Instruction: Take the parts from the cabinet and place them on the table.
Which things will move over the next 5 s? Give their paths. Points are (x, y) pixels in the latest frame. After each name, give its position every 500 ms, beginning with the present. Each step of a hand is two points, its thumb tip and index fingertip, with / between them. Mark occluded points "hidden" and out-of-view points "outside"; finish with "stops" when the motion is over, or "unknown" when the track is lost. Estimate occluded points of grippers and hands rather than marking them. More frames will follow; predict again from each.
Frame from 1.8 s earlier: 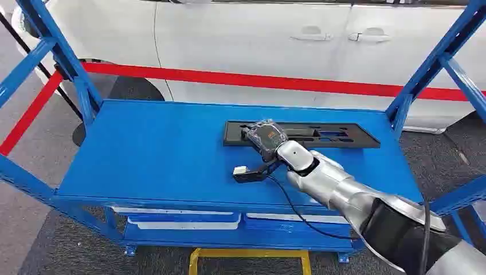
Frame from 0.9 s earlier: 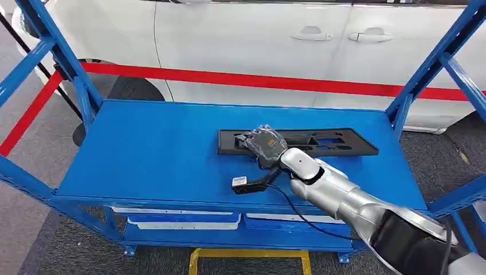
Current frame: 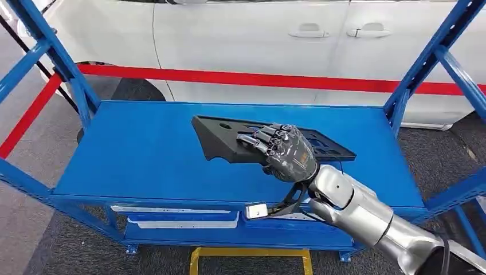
black plastic trim panel: (270, 141) (265, 155) (260, 168) (259, 170) (259, 171) (263, 160) (267, 148) (266, 150) (267, 147) stops
right robot hand: (257, 157)/(237, 137) (269, 175)/(248, 154) (282, 193)/(260, 171) (284, 196)/(262, 172) (287, 198)/(265, 173) (290, 188)/(271, 158) (291, 177)/(277, 143) (289, 179)/(273, 145) (290, 176)/(274, 141) stops

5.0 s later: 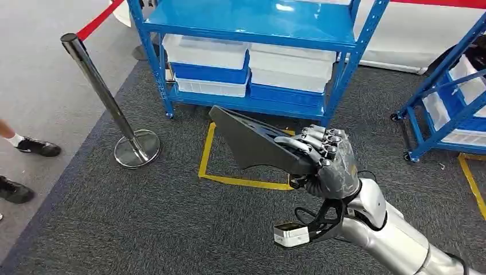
black plastic trim panel: (267, 146) (267, 144) (267, 145) (266, 147) (265, 148) (225, 154) (157, 164) (160, 163) (209, 154) (238, 149) (248, 141)
right robot hand: (290, 175)/(274, 140) (290, 174)/(274, 138) (290, 175)/(274, 139) (289, 176)/(272, 140) (289, 177)/(272, 142) (245, 180)/(222, 148) (173, 185)/(139, 157) (176, 183)/(141, 155) (228, 175)/(199, 146) (260, 171)/(234, 141) (260, 158)/(235, 133)

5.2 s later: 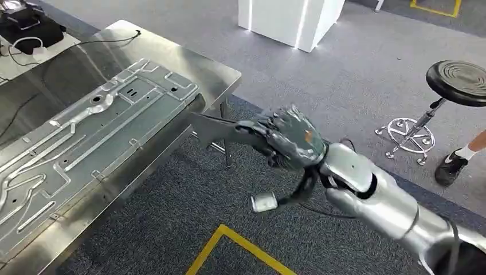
black plastic trim panel: (254, 135) (289, 68) (280, 72) (272, 77) (269, 79) (269, 79) (269, 80) (262, 92) (250, 112) (245, 125) (251, 128)
right robot hand: (260, 150)/(235, 127) (226, 81)/(209, 65) (216, 89)/(199, 73) (206, 97)/(189, 82) (202, 101)/(185, 87) (202, 102)/(185, 89) (202, 104)/(186, 90) (197, 119)/(180, 106) (188, 143)/(171, 132) (185, 158)/(168, 147) (192, 158)/(176, 147)
seated person's hand: outside outside outside outside outside outside (146, 1)/(148, 5) (147, 2)/(149, 6) (149, 3)/(151, 7) (150, 6)/(152, 11) (150, 11)/(153, 16)

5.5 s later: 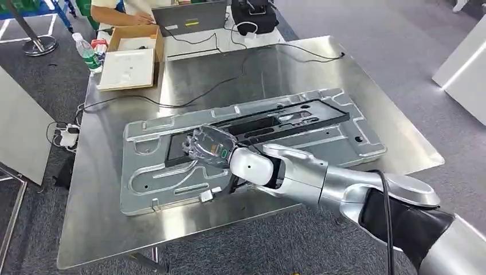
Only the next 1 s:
black plastic trim panel: (257, 131) (254, 131) (251, 141)
right robot hand: (199, 159)/(184, 147) (196, 159)/(181, 147) (190, 164)/(174, 150)
seated person's hand: (150, 17)/(153, 21) (159, 21)/(162, 26) (149, 30)/(153, 35)

